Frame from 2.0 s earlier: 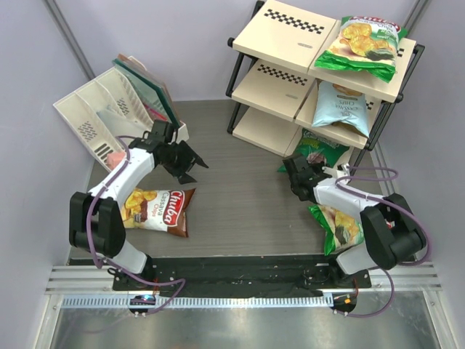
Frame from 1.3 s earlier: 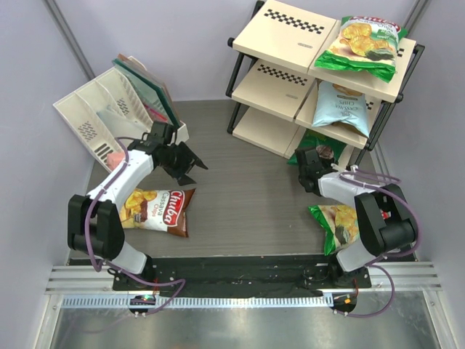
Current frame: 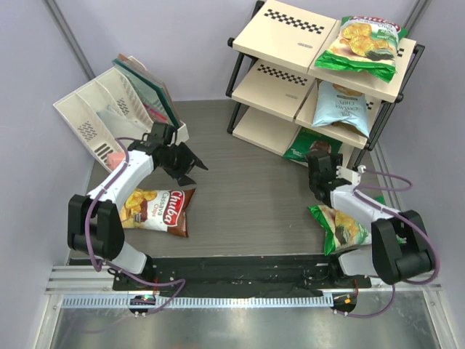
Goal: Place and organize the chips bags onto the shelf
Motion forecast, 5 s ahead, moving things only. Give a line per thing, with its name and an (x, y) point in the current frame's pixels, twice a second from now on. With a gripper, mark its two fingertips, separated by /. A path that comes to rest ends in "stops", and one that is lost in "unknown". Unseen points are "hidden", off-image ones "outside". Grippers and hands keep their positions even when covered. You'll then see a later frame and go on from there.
brown Chuba chips bag: (154, 211) (154, 211) (154, 211) (154, 211) (154, 211) (154, 211) (155, 212) (171, 211) (203, 188) (218, 182) (224, 179)
light blue chips bag: (341, 106) (341, 106) (339, 102) (333, 99) stops
robot's left gripper: (196, 181)/(206, 169) (176, 184)/(193, 166) (148, 216)/(165, 194) (141, 226)/(154, 202) (132, 230)/(142, 205) (131, 237)/(141, 212) (135, 222)/(146, 200) (157, 218)/(170, 199) (192, 189)/(208, 174) (209, 179)/(228, 167) (202, 188)/(221, 178)
robot's right gripper: (317, 153)/(316, 170) (291, 155)/(296, 170) (257, 150)/(265, 160) (240, 146)/(247, 154) (223, 156)/(229, 164) (212, 156)/(217, 164) (208, 151)/(213, 158) (204, 140)/(209, 146) (211, 131)/(215, 138) (218, 124)/(222, 131) (217, 128)/(222, 135)

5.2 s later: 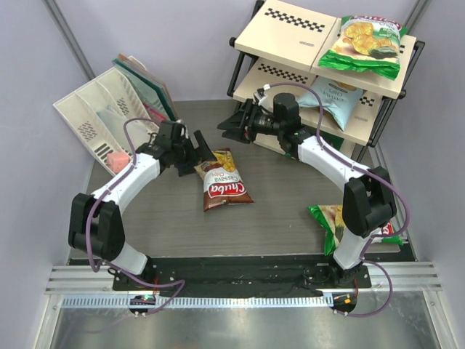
brown Chuba chips bag: (223, 180) (223, 180) (223, 181) (224, 182) (223, 181) (226, 178) (231, 176) (235, 176) (238, 179) (243, 180) (244, 179)
robot's left gripper: (197, 170)/(216, 159) (195, 172)/(213, 160) (198, 183)/(215, 171) (206, 186)/(222, 175) (210, 185)/(219, 177) (221, 174)/(221, 174) (220, 167)/(220, 167) (212, 178)/(223, 168) (219, 185)/(231, 176) (230, 178)/(234, 175) (233, 175)/(233, 174)
robot's right gripper: (219, 127)/(223, 134) (224, 125)/(228, 132) (226, 129)/(230, 136) (226, 131)/(231, 138) (227, 132)/(231, 139) (227, 133)/(232, 140) (238, 144)/(246, 150) (248, 147)/(256, 153) (249, 150)/(257, 156) (249, 150)/(257, 156) (251, 154)/(258, 160)

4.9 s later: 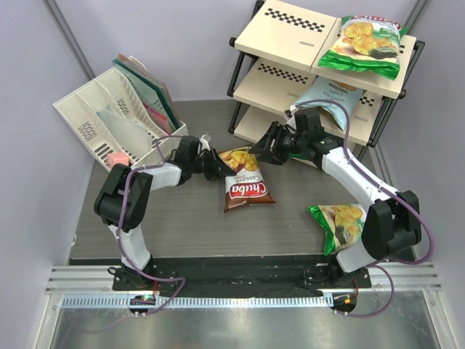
brown Chuba chips bag: (245, 179) (238, 178) (242, 175) (243, 176) (244, 177) (244, 176) (243, 174) (242, 173) (239, 170) (236, 169) (228, 179)
robot's left gripper: (234, 175)/(235, 175) (224, 176)/(224, 175) (230, 174)/(230, 174) (233, 178)/(233, 178) (232, 181)/(232, 181) (231, 182)/(231, 182) (231, 183)/(231, 183) (231, 184)/(231, 184) (227, 193)/(227, 193) (223, 194)/(223, 194) (205, 163)/(217, 156)
robot's right gripper: (250, 151)/(257, 158) (260, 166)/(272, 173) (259, 200)/(275, 206) (254, 201)/(270, 208) (252, 197)/(268, 206) (250, 193)/(265, 202) (246, 188)/(260, 197) (246, 185)/(261, 193) (247, 187)/(257, 192) (247, 186)/(248, 186) (242, 194)/(243, 195)

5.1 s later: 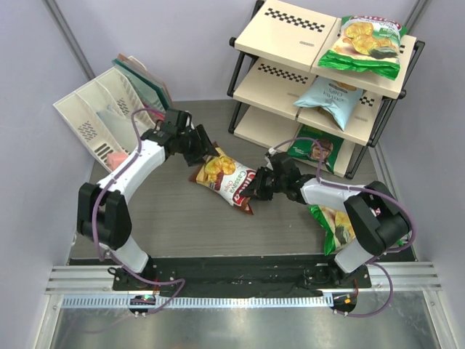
brown Chuba chips bag: (227, 180) (225, 182) (228, 183) (232, 183) (239, 180) (253, 176) (255, 174) (255, 174) (254, 174) stops
robot's left gripper: (207, 162)/(218, 155) (209, 170)/(220, 164) (217, 174)/(228, 169) (222, 176)/(231, 172) (223, 175)/(231, 171) (223, 189)/(231, 186) (215, 193)/(223, 191) (215, 193)/(222, 191) (217, 162)/(224, 160) (233, 162)/(241, 160) (238, 173)/(245, 171)
robot's right gripper: (242, 195)/(242, 196) (239, 196)/(243, 199) (242, 198)/(255, 205) (250, 197)/(268, 203) (249, 195)/(267, 200) (261, 176)/(279, 183) (278, 176)/(297, 184) (276, 181)/(295, 189) (269, 180)/(287, 187) (267, 179)/(284, 187) (263, 178)/(279, 186)

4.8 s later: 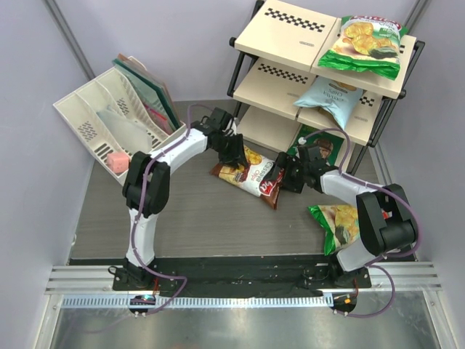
brown Chuba chips bag: (250, 172) (257, 169) (252, 164) (246, 169) (257, 152) (259, 136) (265, 126) (266, 122) (263, 120) (265, 126) (265, 126)
robot's left gripper: (240, 167)/(247, 166) (237, 181)/(244, 179) (232, 186)/(239, 184) (203, 174)/(209, 171) (189, 174)/(195, 170) (183, 177)/(189, 173) (181, 180)/(187, 176) (181, 182)/(187, 178) (181, 182)/(187, 178) (181, 179)/(188, 174) (182, 176)/(189, 171)
robot's right gripper: (265, 179)/(281, 187) (263, 181)/(276, 187) (262, 177)/(262, 177) (260, 180)/(260, 180) (266, 164)/(266, 164) (261, 148)/(261, 148) (263, 135)/(263, 135) (260, 134)/(260, 134) (258, 128)/(258, 136) (258, 138)/(259, 154) (249, 136)/(252, 150)

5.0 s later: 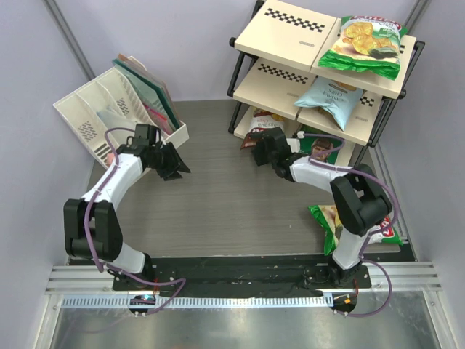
green Chuba chips bag: (355, 225) (355, 225) (355, 225) (355, 225) (355, 225) (355, 225) (354, 226) (351, 228) (345, 226) (292, 206) (253, 218)
robot's left gripper: (182, 175)/(189, 171) (182, 182)/(189, 177) (182, 182)/(189, 177) (200, 183)/(211, 177) (254, 183)/(268, 183) (288, 206)/(301, 205) (304, 210)/(316, 207) (310, 212)/(320, 209) (313, 215)/(313, 215) (255, 205)/(255, 205) (212, 222)/(212, 222)
robot's right gripper: (250, 134)/(253, 150) (248, 136)/(248, 136) (245, 126)/(248, 139) (246, 140)/(250, 154) (319, 167)/(328, 183) (337, 216)/(349, 230) (338, 224)/(350, 237) (335, 225)/(346, 237) (330, 223)/(342, 235) (329, 204)/(340, 216) (315, 199)/(323, 211)

